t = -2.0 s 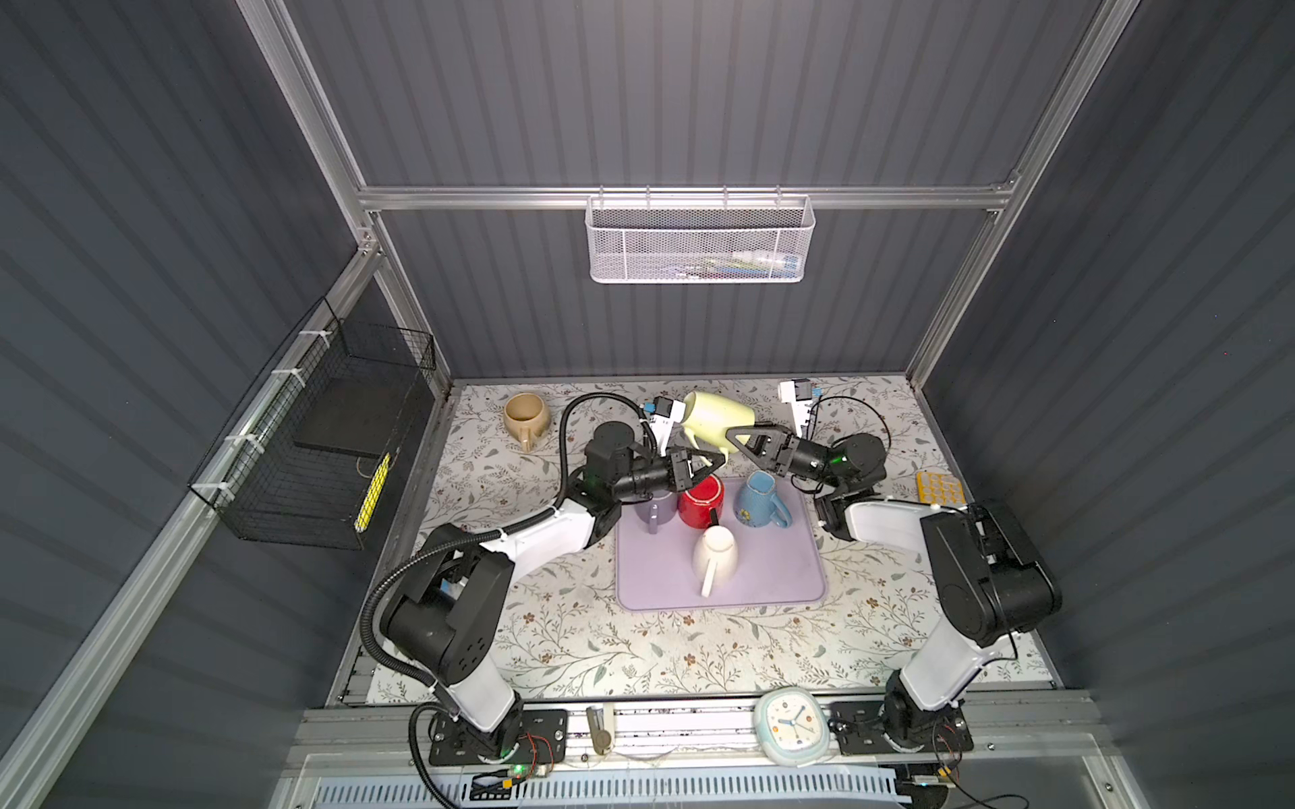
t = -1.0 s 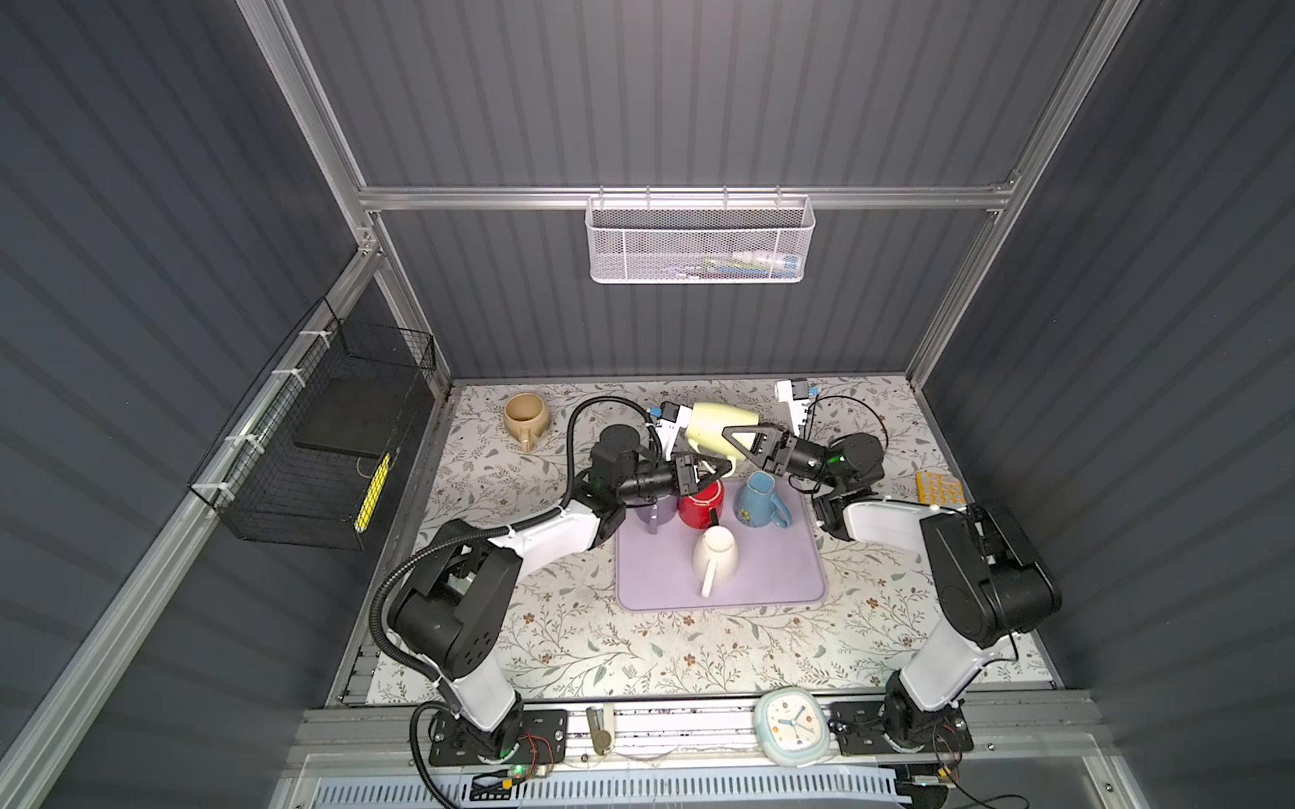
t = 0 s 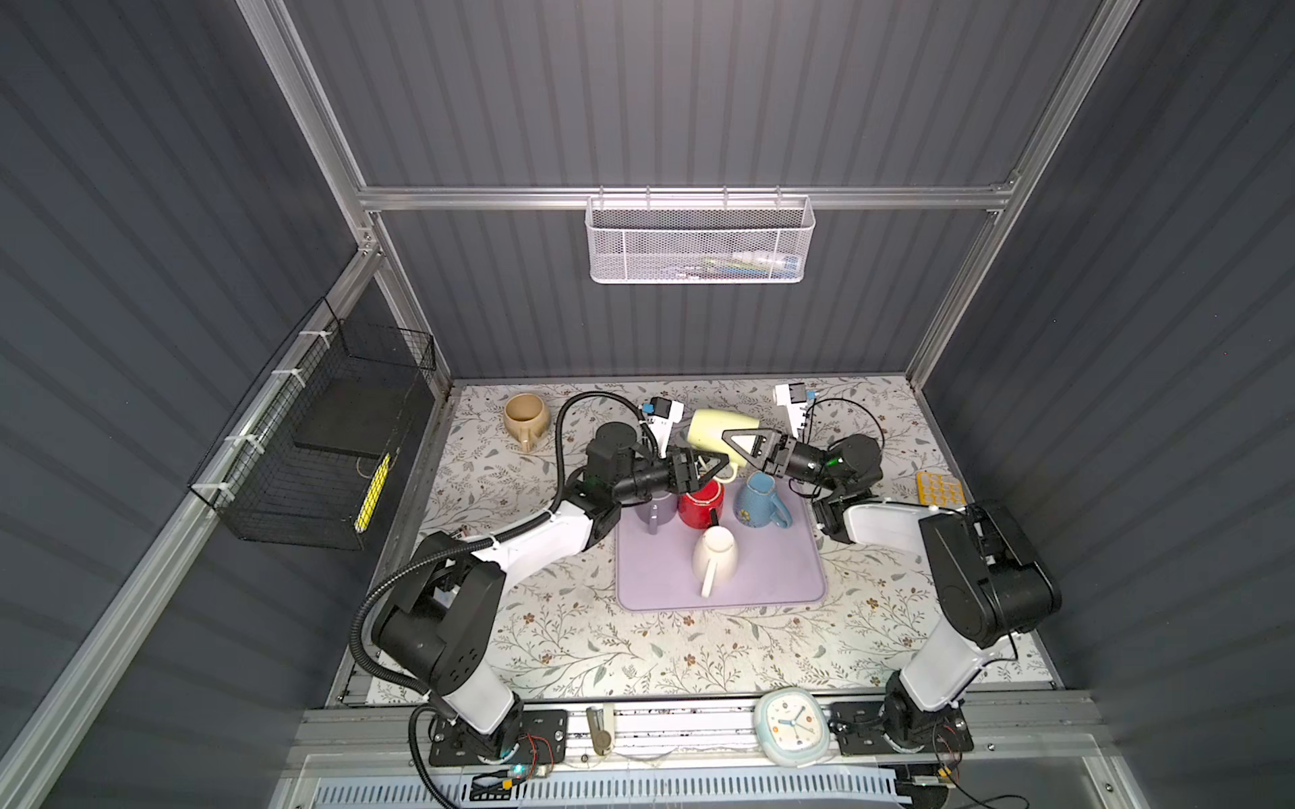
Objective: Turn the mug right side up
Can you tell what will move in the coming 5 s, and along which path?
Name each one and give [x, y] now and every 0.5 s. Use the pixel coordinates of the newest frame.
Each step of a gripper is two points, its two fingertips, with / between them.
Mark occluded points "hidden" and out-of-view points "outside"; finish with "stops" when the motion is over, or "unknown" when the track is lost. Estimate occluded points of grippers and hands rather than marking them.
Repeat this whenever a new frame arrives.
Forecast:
light green mug: [722, 433] [727, 440] [737, 445] [764, 444] [800, 438] [829, 433] [836, 427] [832, 425] stops
left gripper: [728, 465]/[722, 455] [718, 465]/[712, 454] [703, 468]/[699, 455] [687, 478]/[684, 465] [671, 493]/[671, 479] [659, 505]/[662, 490] [652, 511]/[656, 497] [645, 516]/[650, 502] [639, 524]/[643, 510] stops
right gripper: [720, 435]/[728, 427] [725, 439]/[733, 431] [732, 442]/[741, 435] [756, 439]/[765, 432] [788, 431]/[799, 425] [814, 425]/[828, 420] [820, 420]/[837, 416] [815, 421]/[836, 417] stops

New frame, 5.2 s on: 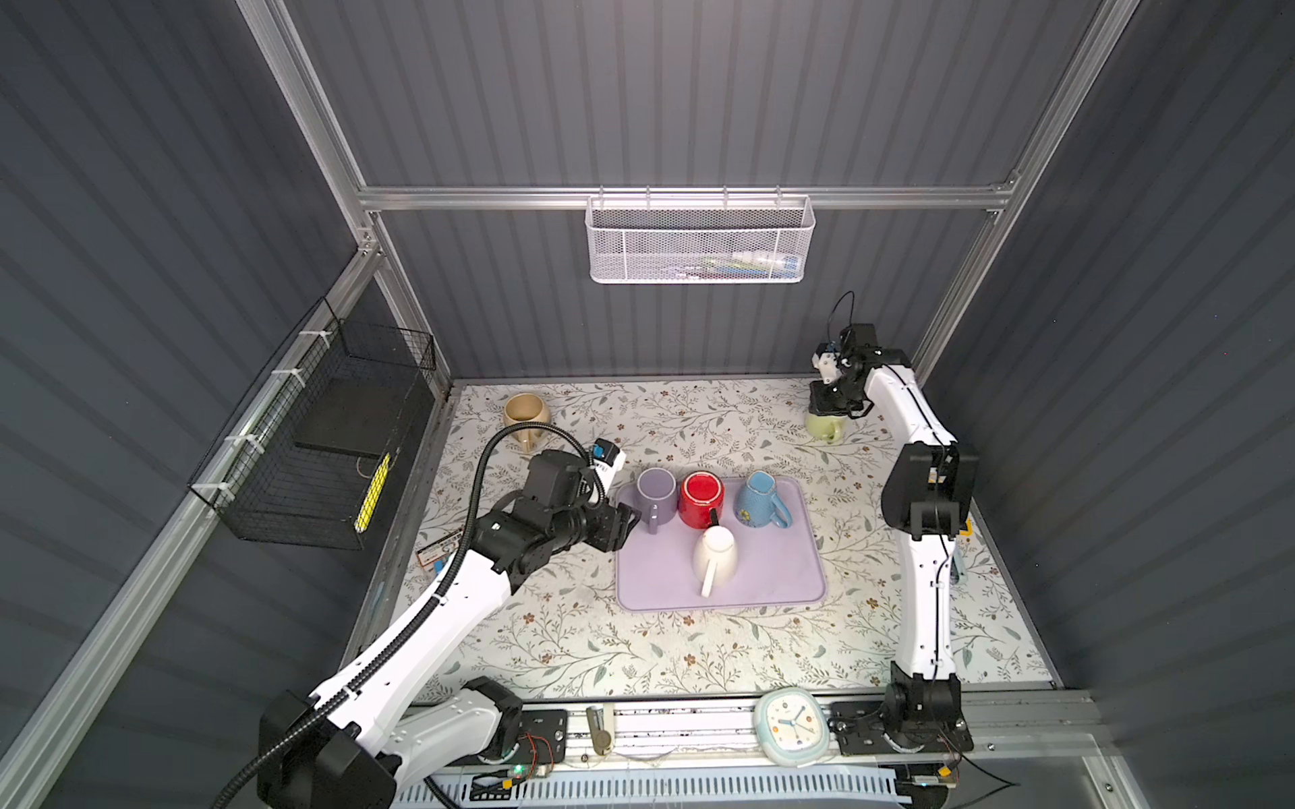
left gripper: [635, 528]/[639, 514] [634, 528]/[638, 514] [634, 529]/[638, 515] [638, 534]/[643, 521] [654, 548]/[660, 536] [675, 570]/[681, 558] [690, 580]/[698, 568] [706, 591]/[716, 580] stops
right gripper: [809, 413]/[836, 411] [809, 407]/[837, 406] [810, 398]/[837, 398] [813, 390]/[835, 388] [821, 398]/[830, 388] [815, 419]/[824, 407] [811, 437]/[819, 425] [805, 463]/[813, 451] [805, 477]/[813, 465] stops

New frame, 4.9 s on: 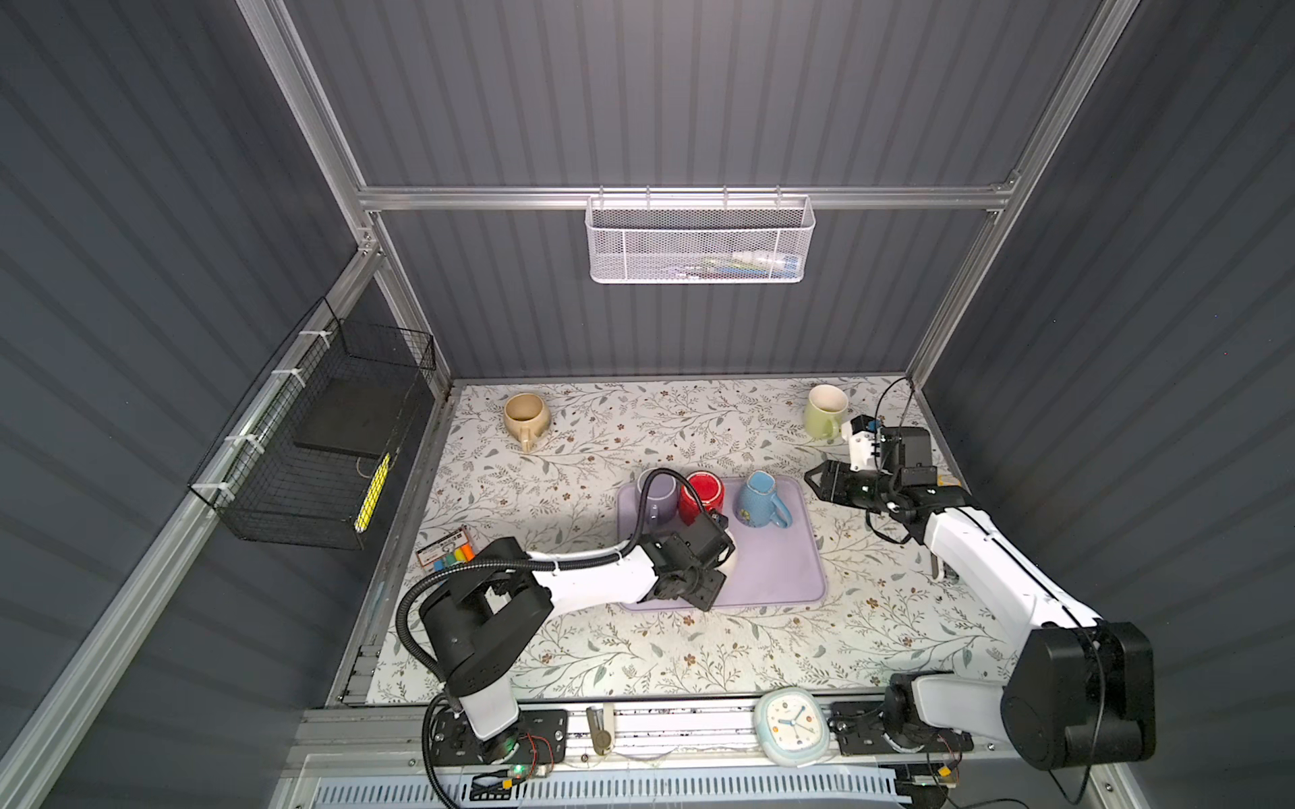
white mug: [714, 556] [714, 556] [713, 555] [712, 554] [712, 554] [713, 554] [714, 554] [715, 550] [699, 513] [698, 487] [702, 475]
left gripper: [704, 593]/[718, 587] [702, 593]/[714, 587] [700, 594]/[711, 588] [698, 595]/[708, 588] [700, 594]/[708, 590] [701, 594]/[708, 590] [702, 593]/[708, 589] [703, 586]/[709, 582] [692, 549]/[691, 544] [698, 526]/[694, 520] [704, 516]/[700, 510]

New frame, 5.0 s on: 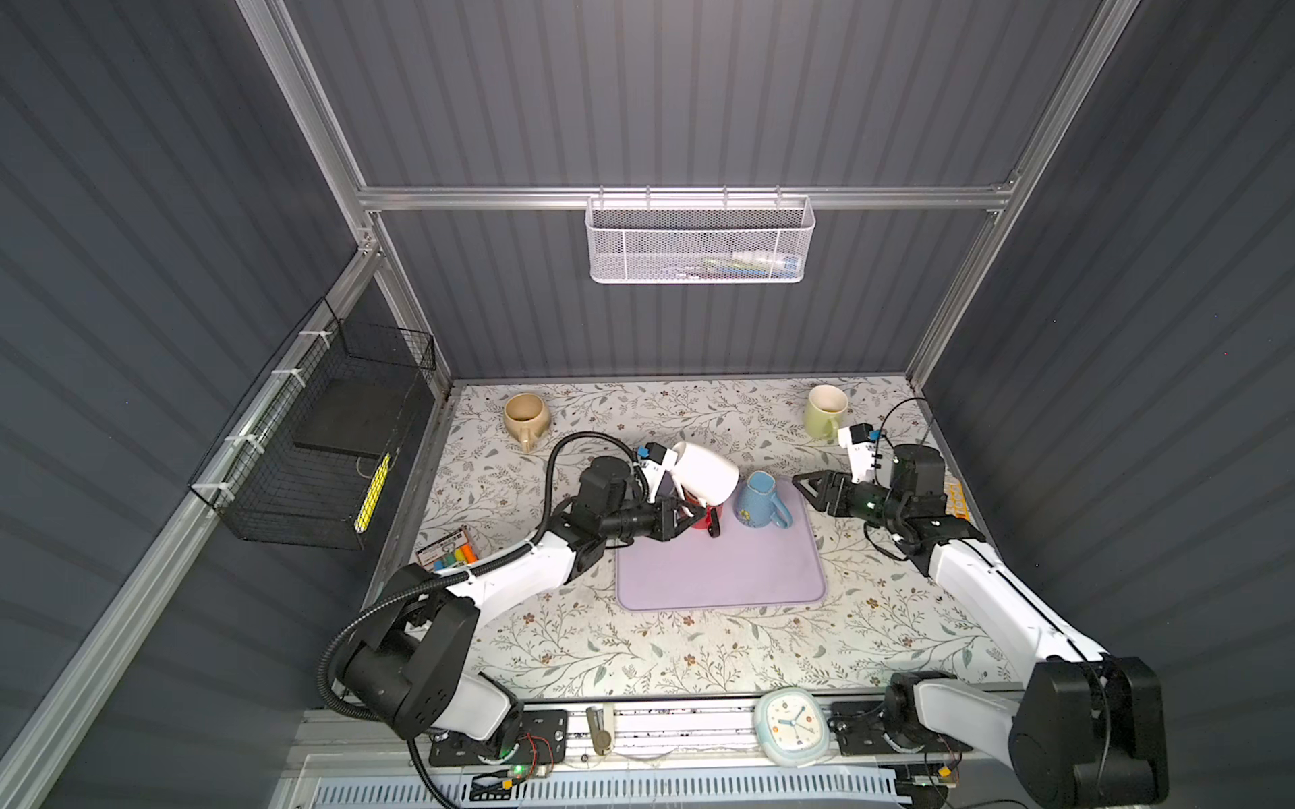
white mug: [702, 475] [706, 457] [709, 453] [711, 448] [711, 443] [712, 439] [712, 439] [710, 443] [718, 447] [743, 463] [795, 483]
left gripper: [704, 516]/[700, 510] [714, 498]/[710, 491] [717, 493]/[713, 487] [719, 489]/[715, 483] [720, 485]/[716, 479] [722, 481]/[718, 475] [724, 479]/[720, 473] [724, 479]/[718, 469] [714, 481]/[708, 469] [696, 479]/[690, 465] [672, 493]/[672, 477]
right gripper: [791, 483]/[799, 473] [763, 489]/[771, 475] [737, 484]/[748, 470] [723, 474]/[734, 460] [717, 462]/[728, 449] [711, 450]/[721, 437] [706, 443]/[718, 433] [704, 445]/[716, 435] [712, 447]/[722, 439] [732, 461]/[743, 453] [775, 477]/[787, 467]

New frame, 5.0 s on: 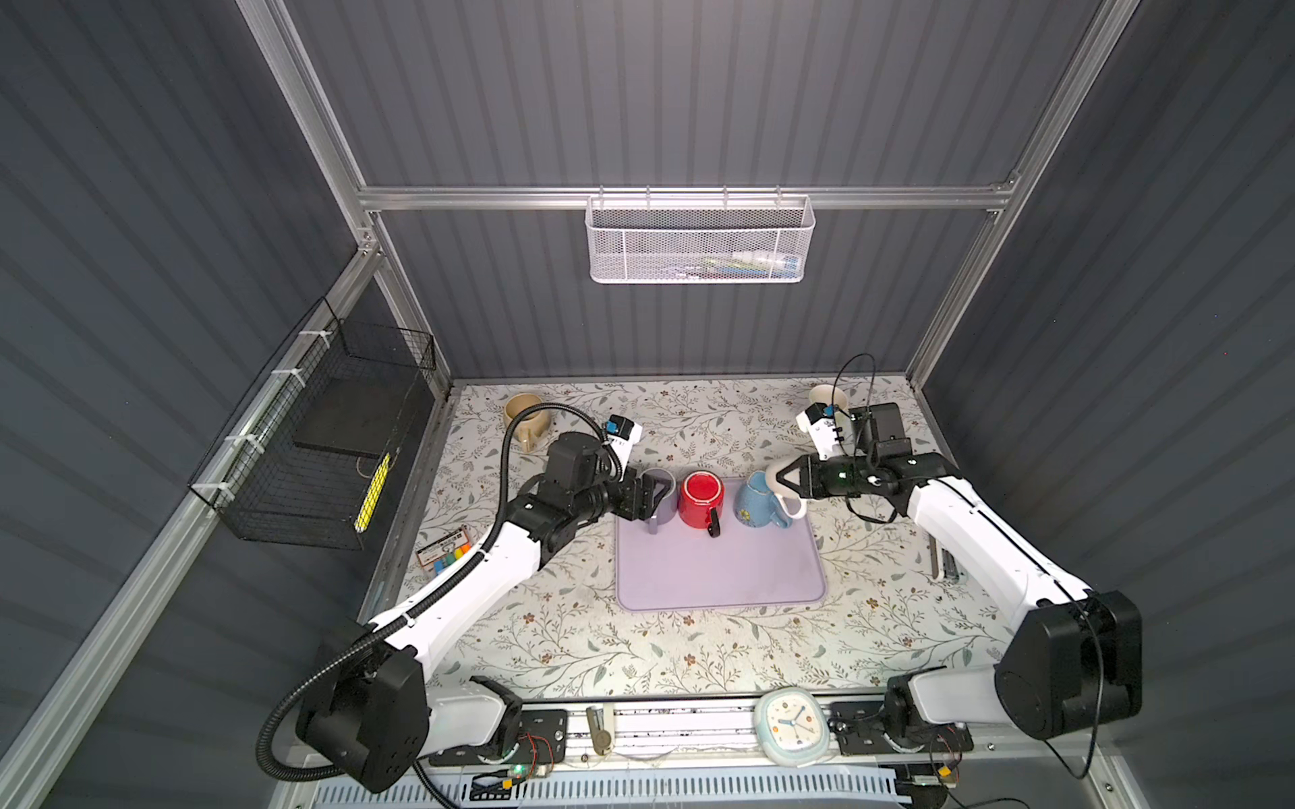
white mug: [795, 483] [856, 477] [882, 447] [888, 424] [881, 414] [878, 413] [874, 415] stops
left gripper: [672, 493]/[672, 477] [658, 496]/[660, 477] [641, 500]/[643, 477] [634, 509]/[636, 485] [630, 517]/[632, 492] stops
right gripper: [775, 477]/[787, 467] [836, 479]/[850, 469] [858, 451]/[876, 443] [864, 430]/[884, 422] [859, 420]/[879, 414] [856, 419]/[876, 413] stops

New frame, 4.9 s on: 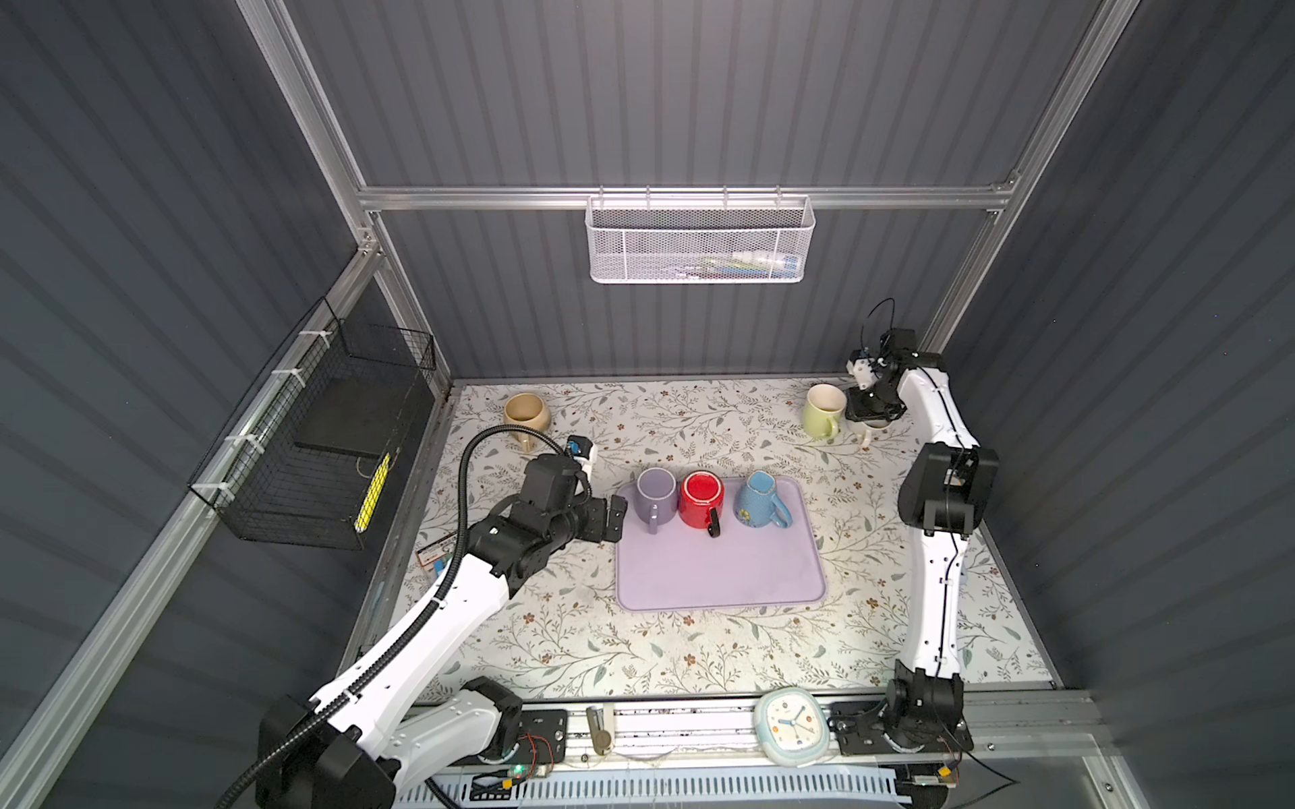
left gripper: [623, 524]/[625, 498] [623, 524]/[625, 498] [623, 524]/[625, 498] [623, 524]/[625, 498] [623, 524]/[625, 498] [629, 522]/[633, 498] [641, 508]/[649, 483] stops
right gripper: [846, 419]/[872, 415] [848, 411]/[876, 411] [848, 409]/[876, 409] [851, 401]/[879, 401] [859, 399]/[881, 396] [836, 421]/[848, 408] [801, 476]/[806, 459] [782, 509]/[787, 492] [773, 524]/[784, 509] stops

